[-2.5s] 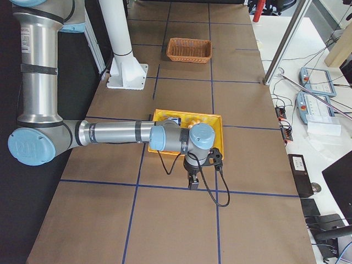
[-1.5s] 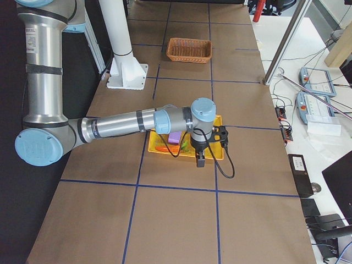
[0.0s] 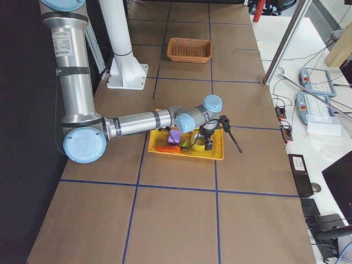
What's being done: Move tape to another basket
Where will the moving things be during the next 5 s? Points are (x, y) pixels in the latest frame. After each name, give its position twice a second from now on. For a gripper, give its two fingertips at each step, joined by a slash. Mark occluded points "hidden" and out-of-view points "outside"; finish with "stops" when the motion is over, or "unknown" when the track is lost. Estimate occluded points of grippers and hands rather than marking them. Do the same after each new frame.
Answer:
yellow tape roll: (199, 143) (199, 143) (200, 143) (202, 143) (207, 140) (213, 130) (216, 114) (219, 97) (208, 75) (196, 58) (185, 45)
robot's left gripper: outside outside outside outside outside outside outside (210, 3)/(211, 3) (202, 11)/(204, 7) (189, 13)/(191, 4) (181, 8)/outside
robot's right gripper: (202, 135)/(206, 149) (201, 139)/(206, 153) (203, 139)/(206, 152) (204, 144)/(205, 149) (209, 145)/(210, 148) (214, 134)/(215, 138) (218, 117)/(218, 120) (216, 100)/(215, 104) (206, 83)/(205, 86) (196, 67)/(196, 71) (187, 52)/(187, 56)

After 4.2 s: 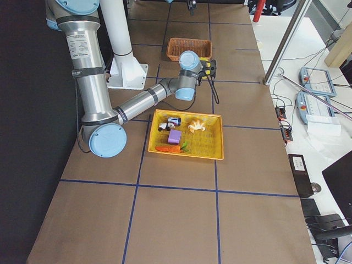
yellow tape roll: (202, 65) (191, 52) (181, 40) (172, 27) (166, 18) (164, 15) (163, 13) stops
robot's left gripper: (194, 15)/(197, 8) (186, 9)/outside (176, 9)/outside (167, 7)/outside (165, 7)/outside (166, 9)/outside (167, 8)/outside (167, 8)/outside (164, 9)/outside stops
robot's right gripper: (201, 76)/(201, 79) (191, 61)/(192, 65) (184, 44)/(184, 47) (174, 32)/(175, 35) (168, 26)/(169, 29) (166, 20)/(167, 24) (165, 20)/(166, 23) stops

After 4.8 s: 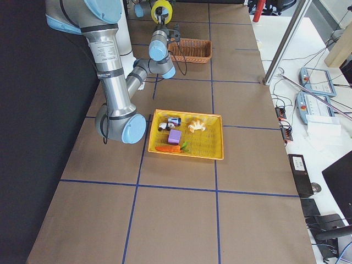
yellow tape roll: (162, 12) (162, 12) (162, 12) (162, 12) (161, 11) (159, 11) (159, 10) (162, 10) (166, 10) (175, 18) (183, 26)
robot's left gripper: (162, 11)/outside (162, 10)/outside (163, 7)/outside (164, 5)/(165, 1) (163, 4)/outside (163, 4)/outside (163, 2)/outside (164, 0)/outside (169, 1)/outside (179, 12)/(179, 9) (188, 27)/(189, 25)
robot's right gripper: (163, 19)/(164, 22) (163, 19)/(164, 22) (163, 19)/(164, 22) (163, 19)/(164, 22) (162, 15)/(164, 27) (162, 14)/(164, 29) (161, 15)/(164, 31) (162, 20)/(165, 36) (169, 26)/(171, 42) (189, 38)/(188, 55) (201, 60)/(200, 75)

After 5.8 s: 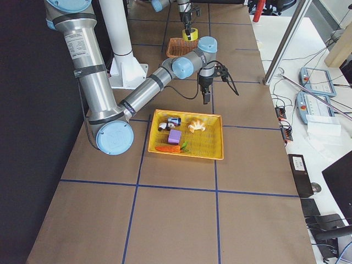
yellow tape roll: (190, 34) (192, 40) (193, 46) (192, 52) stops
robot's left gripper: (191, 39)/(191, 40) (194, 45)/(193, 46) (194, 50)/(194, 52) (194, 51)/(194, 55) (196, 43)/(194, 49) (206, 21)/(203, 28) (207, 1)/(204, 6) outside/(194, 1) stops
robot's right gripper: (202, 91)/(205, 104) (203, 98)/(207, 111) (203, 99)/(207, 111) (202, 98)/(207, 111) (203, 100)/(208, 112) (203, 119)/(210, 133) (190, 155)/(198, 173) (183, 169)/(188, 188) stops

